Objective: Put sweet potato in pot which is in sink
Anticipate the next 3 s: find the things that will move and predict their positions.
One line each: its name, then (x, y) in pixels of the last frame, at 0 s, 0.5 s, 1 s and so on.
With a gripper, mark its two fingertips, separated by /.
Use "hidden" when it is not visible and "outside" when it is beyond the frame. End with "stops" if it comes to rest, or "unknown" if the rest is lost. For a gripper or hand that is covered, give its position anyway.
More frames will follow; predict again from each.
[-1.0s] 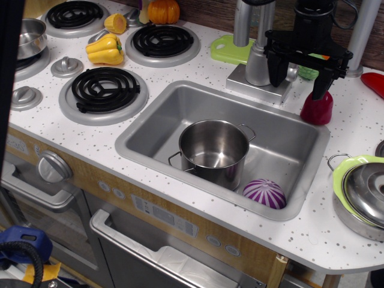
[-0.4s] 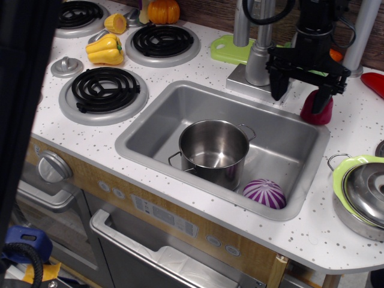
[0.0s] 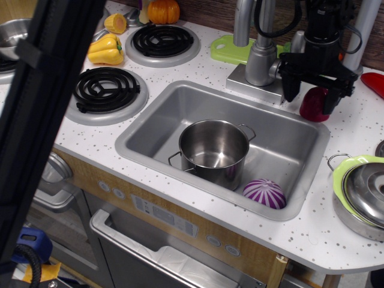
dark red toy sweet potato: (316, 104) (317, 105) (322, 109) (312, 103) (271, 103) (224, 121) (205, 162)
black robot gripper: (289, 101)/(326, 115) (300, 100)/(336, 111) (307, 106)/(338, 116) (297, 98)/(330, 113) (258, 96)/(288, 115) (213, 105)/(240, 125) (200, 101)/(230, 124)

